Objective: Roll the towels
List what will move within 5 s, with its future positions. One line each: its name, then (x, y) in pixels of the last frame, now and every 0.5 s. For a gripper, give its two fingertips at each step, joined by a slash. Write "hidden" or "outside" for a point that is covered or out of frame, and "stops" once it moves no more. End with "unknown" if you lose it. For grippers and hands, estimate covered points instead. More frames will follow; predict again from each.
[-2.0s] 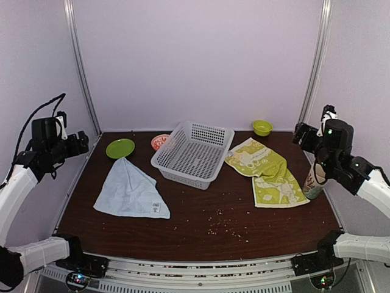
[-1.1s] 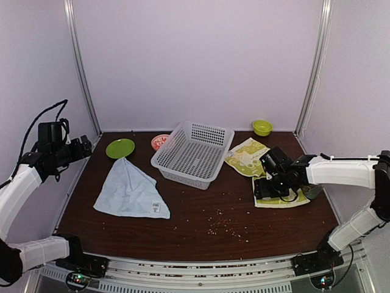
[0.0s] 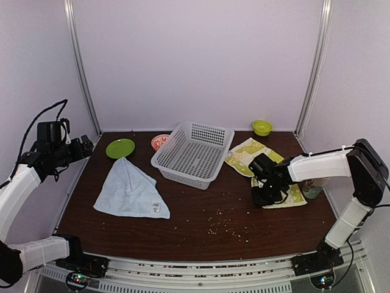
green and white patterned towel: (266, 175) (254, 147) (263, 160) (273, 174) (276, 187) (257, 201) (238, 214) (225, 223) (225, 223) (226, 222) (229, 220)
white plastic basket: (193, 154) (193, 154) (202, 152) (211, 149) (218, 147) stops
robot's left gripper: (72, 153)/(93, 144) (94, 159)/(114, 153) (135, 179)/(154, 174) (164, 167)/(175, 164) (182, 160)/(195, 156) (158, 144)/(181, 146) (110, 156)/(134, 156) (148, 197)/(171, 208) (168, 237)/(188, 256) (172, 252)/(183, 263) (175, 256)/(176, 256)
robot's right gripper: (259, 203)/(260, 203) (264, 126)/(265, 126) (276, 141)/(277, 141) (299, 133)/(299, 132) (307, 132)/(308, 132) (273, 130)/(273, 130) (253, 163)/(253, 162) (268, 193)/(269, 192) (266, 192)/(267, 192) (266, 194)/(267, 193) (270, 193)/(270, 192)

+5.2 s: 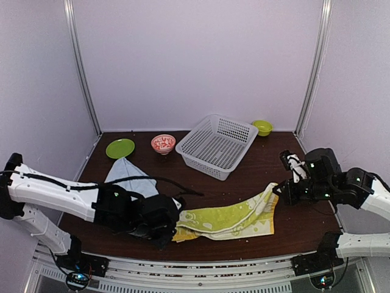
green and white patterned towel: (230, 220) (205, 189) (205, 209) (207, 212) (207, 212) (207, 212) (213, 186) (220, 179) (226, 200) (229, 201) (232, 202)
robot's left gripper: (170, 233)/(170, 233) (134, 175)/(134, 175) (141, 206)/(142, 206) (148, 202)/(149, 203) (149, 201)/(150, 202) (149, 202)/(149, 202) (137, 174)/(138, 174) (117, 166)/(118, 166) (160, 196)/(160, 196) (164, 202)/(168, 205) (165, 209)/(167, 210)
robot's right gripper: (274, 189)/(275, 189) (276, 179)/(277, 179) (260, 210)/(264, 209) (256, 210)/(268, 208) (248, 208)/(261, 203) (251, 209)/(255, 207) (271, 162)/(271, 162) (299, 143)/(299, 143) (281, 174)/(282, 174) (279, 173)/(280, 173) (279, 172)/(279, 172)

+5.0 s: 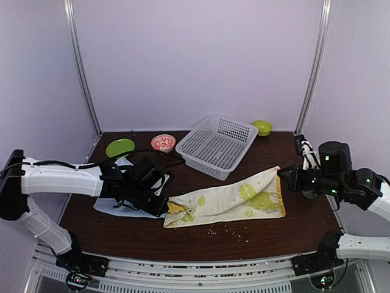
green and white patterned towel: (232, 202) (232, 202) (232, 202) (232, 202) (233, 202) (235, 202) (235, 198) (230, 184) (240, 183) (283, 236) (273, 244)
robot's left gripper: (165, 209)/(167, 210) (160, 202)/(165, 204) (153, 209)/(164, 214) (156, 211)/(163, 214) (158, 210)/(163, 213) (159, 211)/(166, 214) (161, 216)/(166, 219) (155, 196)/(156, 197) (111, 166)/(112, 166) (146, 191)/(146, 191) (184, 230)/(194, 240)
robot's right gripper: (279, 172)/(279, 172) (279, 172)/(279, 172) (279, 172)/(279, 172) (279, 172)/(280, 172) (280, 172)/(280, 172) (283, 170)/(283, 170) (284, 169)/(285, 169) (287, 162)/(288, 162) (321, 135)/(321, 135) (296, 163)/(297, 163) (290, 174)/(290, 174)

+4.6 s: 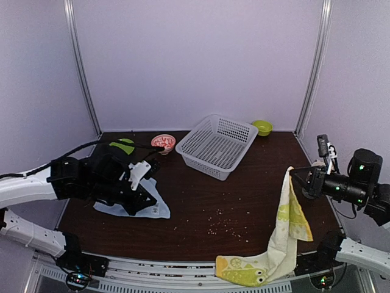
green and white patterned towel: (277, 244) (272, 244) (269, 244) (269, 244) (270, 244) (263, 236) (239, 213) (217, 196) (218, 204) (216, 213) (215, 206)
robot's left gripper: (155, 202)/(155, 202) (196, 237)/(206, 247) (208, 250)/(226, 252) (211, 265)/(229, 261) (215, 268)/(227, 265) (219, 264)/(220, 264) (173, 195)/(174, 195) (117, 178)/(118, 178) (133, 188)/(134, 188) (140, 177)/(140, 177) (155, 185)/(155, 185)
robot's right gripper: (290, 172)/(290, 172) (290, 176)/(290, 176) (291, 181)/(291, 181) (290, 180)/(290, 180) (292, 180)/(292, 180) (293, 182)/(294, 182) (323, 166)/(323, 166) (303, 179)/(303, 179) (306, 172)/(306, 172) (289, 181)/(289, 181) (286, 182)/(287, 182)

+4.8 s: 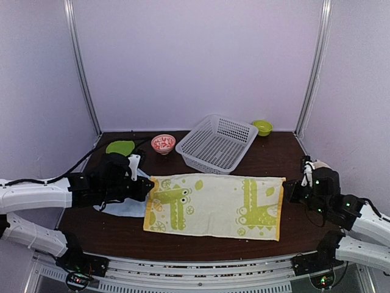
green and white patterned towel: (214, 206) (218, 206) (221, 205) (222, 206) (221, 209) (221, 212) (221, 214) (219, 208) (218, 204) (219, 204) (219, 207)
robot's left gripper: (152, 184)/(153, 185) (158, 182)/(159, 182) (159, 182)/(160, 182) (159, 189)/(159, 189) (155, 198)/(156, 198) (156, 203)/(158, 204) (157, 204)/(158, 205) (153, 180)/(154, 180) (156, 182)/(157, 183) (159, 184)/(160, 185) (165, 194)/(167, 196)
robot's right gripper: (284, 183)/(284, 183) (287, 181)/(288, 181) (288, 175)/(288, 176) (288, 184)/(289, 184) (286, 197)/(286, 197) (286, 200)/(286, 200) (286, 200)/(287, 200) (287, 183)/(287, 184) (284, 177)/(284, 177) (280, 179)/(281, 179) (278, 181)/(279, 181)

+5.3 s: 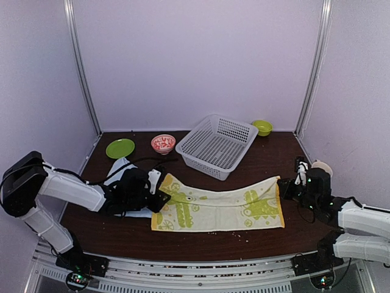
robot's left gripper: (164, 194)/(170, 197) (157, 183)/(169, 188) (163, 174)/(174, 177) (160, 181)/(170, 183) (165, 182)/(168, 183) (161, 178)/(162, 179) (163, 182)/(164, 183) (158, 176)/(159, 177) (159, 173)/(160, 173) (156, 188)/(156, 189) (157, 196)/(160, 198)
robot's right gripper: (278, 181)/(279, 181) (278, 181)/(278, 181) (277, 183)/(277, 183) (276, 183)/(276, 183) (276, 183)/(276, 183) (277, 183)/(278, 183) (279, 182)/(279, 182) (279, 178)/(280, 178) (276, 180)/(276, 180) (276, 186)/(276, 186) (277, 196)/(277, 196)

